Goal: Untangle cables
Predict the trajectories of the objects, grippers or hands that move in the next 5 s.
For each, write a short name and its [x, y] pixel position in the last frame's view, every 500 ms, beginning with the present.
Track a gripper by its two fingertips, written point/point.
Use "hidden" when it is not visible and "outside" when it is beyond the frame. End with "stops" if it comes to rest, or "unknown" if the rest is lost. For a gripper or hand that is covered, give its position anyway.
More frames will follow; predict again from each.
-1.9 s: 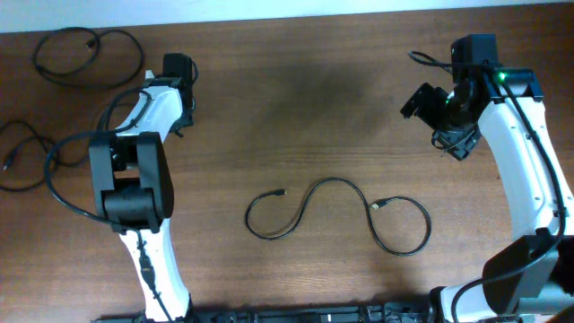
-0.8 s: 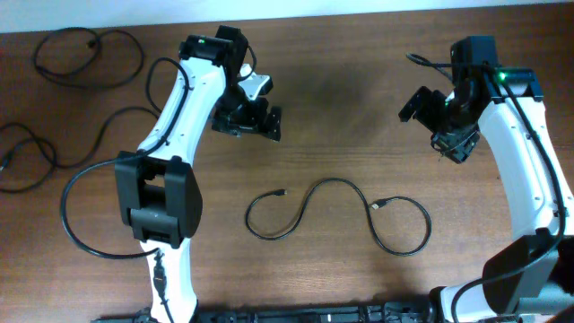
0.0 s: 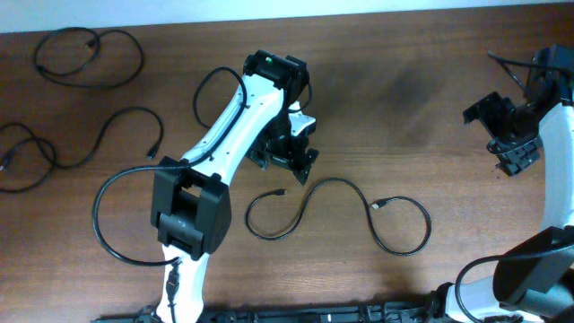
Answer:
black cable with silver plug: [338, 215] [338, 215] [338, 215] [338, 215] [338, 215] [229, 194] [119, 172] [33, 162] [44, 200] [54, 238] [63, 240]
robot's left gripper: [268, 168]/[305, 181] [255, 177]/[294, 197] [263, 144]/[303, 164] [313, 171]/[341, 196] [315, 178]/[332, 196] [242, 103]/[242, 103] [52, 156]/[52, 156] outside outside [8, 277]/[7, 275] [47, 254]/[47, 229]

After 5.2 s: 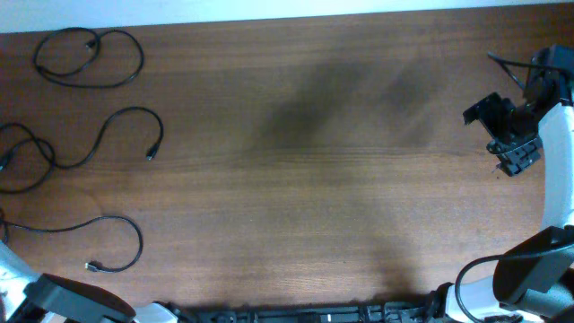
black cable with silver plug: [66, 238] [77, 237] [84, 231] [83, 231] [82, 231] [85, 226] [81, 224] stops
robot's left gripper: outside [14, 239]/[14, 239] [26, 239]/[27, 235] outside [30, 222]/[30, 222] [50, 210]/[50, 209] [24, 207]/[32, 181] [35, 209]/[41, 189] [46, 216]/[52, 194] [49, 214]/[53, 196] [53, 202]/[53, 202]

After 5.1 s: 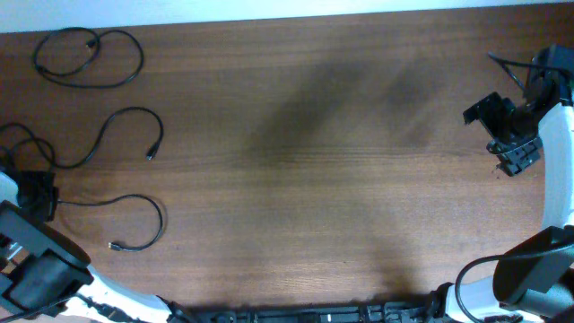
robot's left gripper: [53, 202]/[53, 202] [59, 205]/[61, 191] [151, 111]/[172, 90] [176, 123]/[229, 120] [161, 184]/[215, 184] stops
robot's right gripper: [467, 125]/[497, 163] [467, 125]/[497, 163] [467, 125]/[497, 163] [427, 161]/[475, 181] [453, 229]/[507, 239] [453, 229]/[507, 240] [430, 205]/[484, 201] [401, 181]/[450, 169] stops

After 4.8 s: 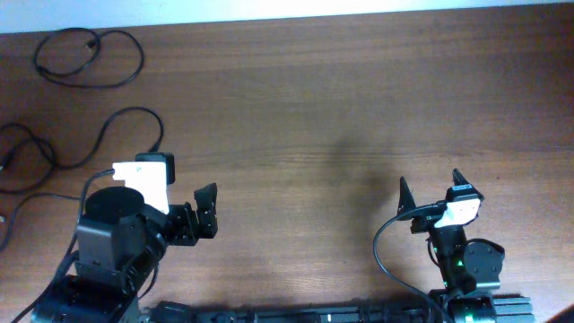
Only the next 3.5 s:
robot's left gripper: [161, 186]/[216, 186] [164, 190]/[217, 190] [153, 187]/[203, 189] [147, 191]/[195, 189] stops

